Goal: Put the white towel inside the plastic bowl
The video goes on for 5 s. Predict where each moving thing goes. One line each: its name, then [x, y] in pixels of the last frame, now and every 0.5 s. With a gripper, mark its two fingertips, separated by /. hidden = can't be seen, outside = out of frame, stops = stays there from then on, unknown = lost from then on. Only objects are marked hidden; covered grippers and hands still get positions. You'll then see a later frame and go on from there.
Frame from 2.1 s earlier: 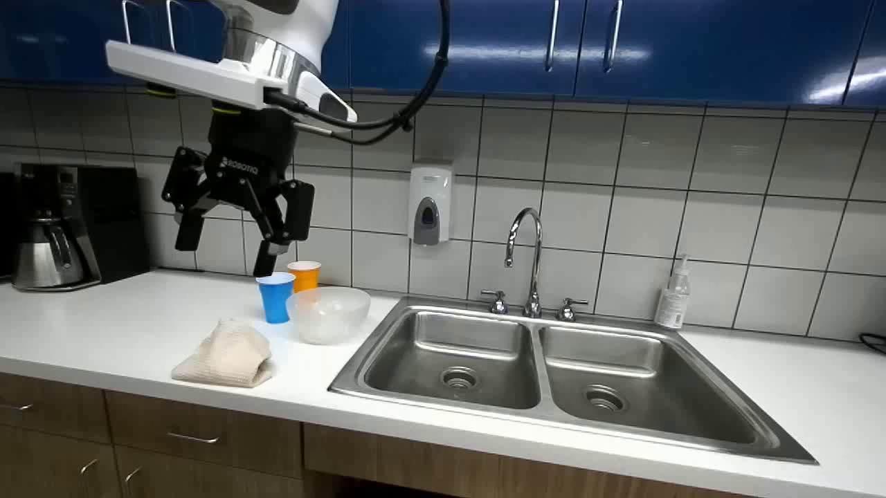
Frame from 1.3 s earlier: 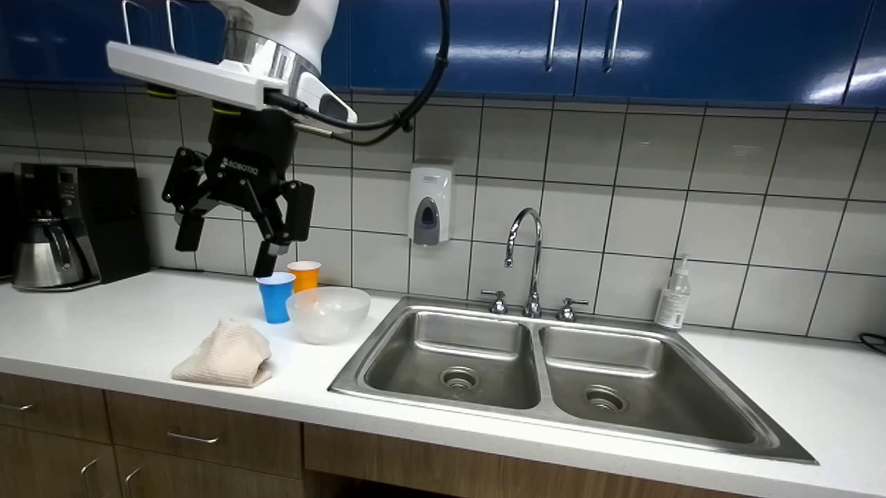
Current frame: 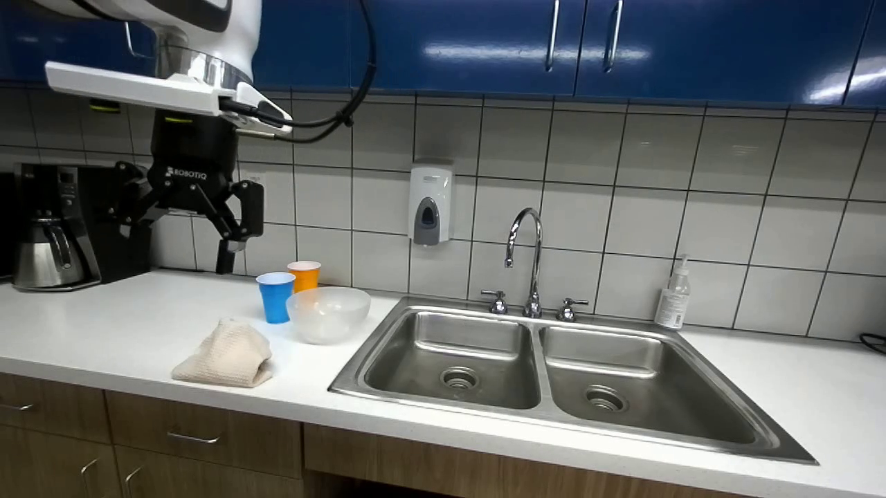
gripper: [224, 273]/[142, 262] [213, 266]/[134, 262] [195, 276]/[123, 272] [204, 301]/[138, 299] [213, 312]/[153, 311] [227, 311]/[173, 310] [237, 317]/[186, 316] [246, 328]/[198, 326] [248, 336]/[201, 334] [248, 345]/[200, 343] [246, 354]/[199, 351]

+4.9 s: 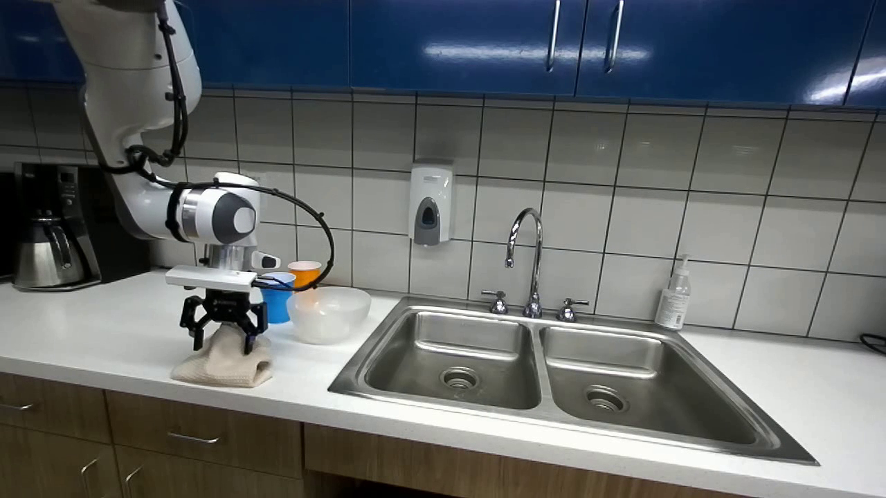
white towel: [226, 358] [223, 361] [221, 362] [221, 361] [222, 343] [223, 320] [224, 298] [230, 278] [249, 266] [276, 259] [296, 259]
gripper: [246, 353]/[199, 350] [240, 361]/[201, 359] [226, 365]/[215, 364] [223, 362]/[219, 362] [225, 332]/[222, 331] [225, 296]/[222, 296] [225, 265]/[221, 265] [231, 250]/[227, 249] [249, 233]/[245, 233] [275, 231]/[272, 231] [295, 231]/[292, 231]

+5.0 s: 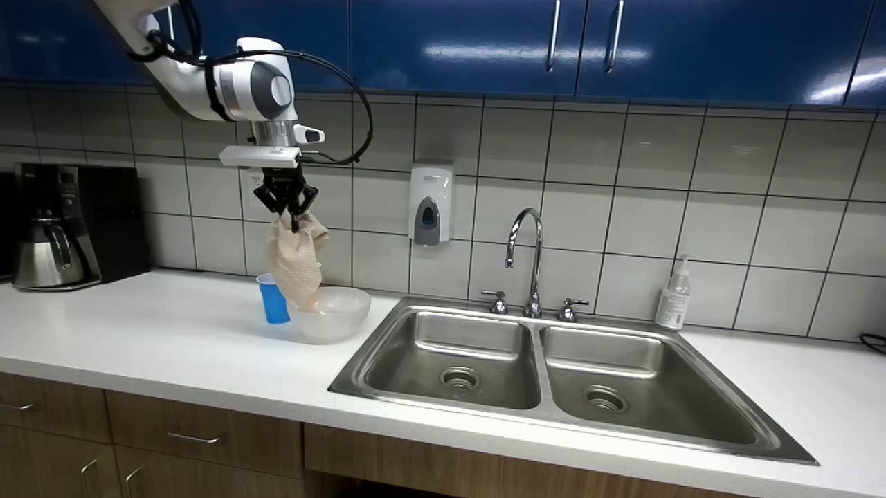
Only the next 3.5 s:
white towel: [296, 259] [313, 265] [320, 273] [320, 285] [322, 292] [322, 298] [320, 307] [320, 311]
gripper: [295, 231]/[292, 231] [314, 233]/[311, 233] [323, 241]/[320, 241] [323, 260]/[320, 260] [324, 267]/[322, 267] [324, 273]/[321, 273] [327, 277]/[313, 276] [335, 270]/[301, 269]

